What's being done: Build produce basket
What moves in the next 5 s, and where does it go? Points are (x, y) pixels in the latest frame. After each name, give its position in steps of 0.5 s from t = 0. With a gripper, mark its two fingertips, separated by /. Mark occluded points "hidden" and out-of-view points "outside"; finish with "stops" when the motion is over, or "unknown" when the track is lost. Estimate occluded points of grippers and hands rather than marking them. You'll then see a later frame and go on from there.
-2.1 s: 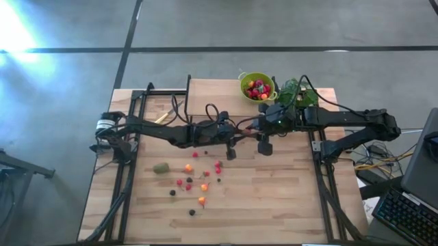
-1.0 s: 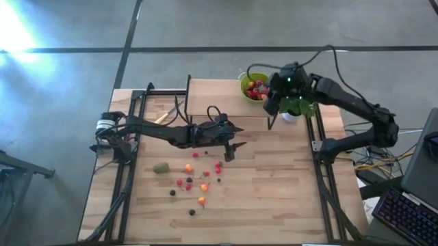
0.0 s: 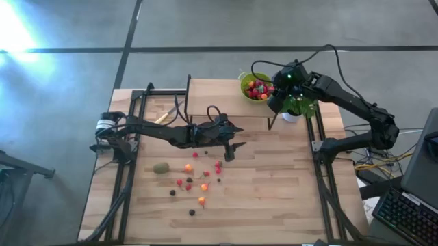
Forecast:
red strawberry with green top: (218, 164) (218, 164) (218, 164) hidden (218, 164) (218, 164) hidden hidden hidden (244, 146) (244, 143)
robot's left gripper: (243, 130)/(246, 142) (243, 130)/(246, 142) (241, 132)/(243, 144) (232, 149)/(231, 161) (225, 153)/(224, 165) (225, 158)/(224, 169) (226, 160)/(225, 166) (225, 162)/(225, 163) (226, 161)/(226, 162) (246, 148)/(246, 148) (246, 137)/(246, 137)
robot's right gripper: (270, 92)/(272, 89) (269, 92)/(273, 87) (267, 91)/(272, 85) (264, 108)/(266, 103) (263, 127)/(265, 121) (263, 129)/(265, 121) (263, 127)/(265, 123) (264, 126)/(264, 124) (264, 126)/(264, 124) (262, 132)/(263, 127) (258, 136)/(259, 128)

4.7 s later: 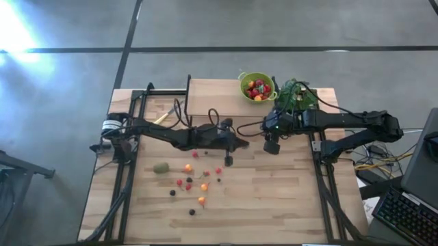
red strawberry with green top: (244, 146) (244, 141) (244, 141) (245, 141) (245, 141) (245, 141) (245, 141) (246, 140) (246, 139) (250, 128) (258, 94)
robot's left gripper: (248, 142)/(248, 142) (246, 137)/(246, 138) (247, 136)/(247, 136) (248, 137)/(248, 137) (247, 137)/(248, 138) (247, 137)/(248, 138) (247, 137)/(248, 138) (247, 137)/(248, 144) (246, 133)/(247, 144) (242, 133)/(243, 145) (242, 133)/(243, 145)
robot's right gripper: (261, 135)/(263, 129) (252, 134)/(254, 125) (247, 146)/(248, 132) (241, 149)/(242, 134) (241, 146)/(242, 136) (241, 144)/(242, 138) (241, 144)/(242, 138) (241, 145)/(242, 138) (242, 145)/(242, 138) (245, 135)/(246, 128) (253, 95)/(255, 89)

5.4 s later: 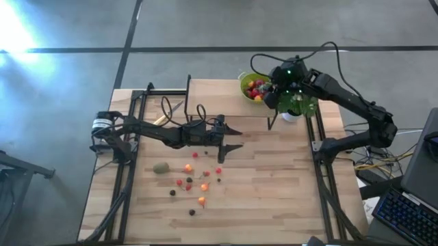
robot's left gripper: (242, 133)/(243, 145) (242, 133)/(243, 145) (242, 134)/(243, 145) (239, 141)/(239, 153) (230, 160)/(227, 171) (218, 159)/(216, 170) (209, 138)/(210, 149) (202, 135)/(204, 146) stops
robot's right gripper: (263, 89)/(267, 84) (265, 91)/(268, 86) (264, 91)/(268, 85) (262, 94)/(267, 86) (255, 117)/(257, 109) (247, 147)/(248, 138) (235, 162)/(236, 154) (222, 170)/(222, 160) (217, 175)/(218, 164) (217, 174)/(218, 166) (217, 172)/(218, 168)

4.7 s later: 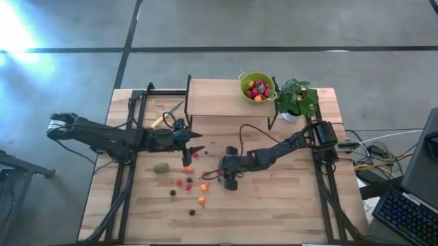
pinkish red fruit: (218, 171) (219, 172) (223, 164) (247, 116) (255, 103) (260, 96) stops
robot's right gripper: (217, 173)/(218, 167) (217, 173)/(217, 168) (222, 165)/(222, 160) (244, 119)/(246, 114) (258, 97)/(261, 93) (257, 98)/(261, 93) (256, 96)/(260, 90) (245, 127)/(247, 121) (236, 167)/(235, 160) (225, 182)/(225, 174) (221, 185)/(221, 177)

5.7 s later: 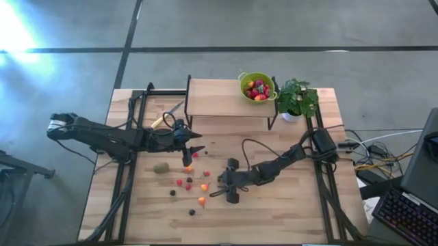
small dark blueberry: (219, 180) (219, 180) (220, 179) (236, 143) (259, 100) (264, 85) stops
robot's left gripper: (201, 136)/(204, 146) (201, 136)/(204, 146) (201, 136)/(204, 146) (201, 136)/(204, 146) (201, 135)/(204, 145) (201, 135)/(204, 145) (201, 135)/(204, 145) (201, 135)/(204, 145) (202, 136)/(204, 146) (196, 141)/(199, 151) (189, 145)/(191, 154)
robot's right gripper: (217, 185)/(218, 177) (218, 183)/(218, 179) (218, 182)/(218, 179) (229, 156)/(229, 153) (257, 102)/(258, 99) (264, 87)/(265, 85) (265, 85)/(267, 83) (264, 86)/(268, 81) (261, 93)/(265, 87) (258, 131)/(258, 126) (256, 144)/(257, 138)

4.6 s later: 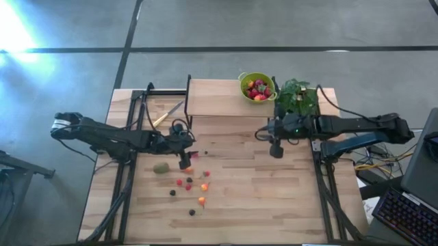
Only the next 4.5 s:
red raspberry: (195, 155) (195, 155) (195, 155) (195, 155) (195, 155) (195, 156) (203, 154) (225, 150) (242, 148) (249, 146)
robot's left gripper: (195, 142)/(198, 152) (188, 145)/(190, 155) (187, 148)/(189, 157) (194, 151)/(196, 161) (195, 154)/(196, 160) (195, 155)/(196, 159) (204, 153)/(204, 158) (226, 148)/(226, 153) (247, 147)/(247, 151) (249, 144)/(249, 148)
robot's right gripper: (258, 135)/(259, 130) (256, 145)/(256, 138) (255, 144)/(256, 137) (255, 143)/(256, 138) (255, 143)/(256, 139) (255, 143)/(256, 139) (255, 144)/(255, 139) (253, 151)/(253, 144) stops

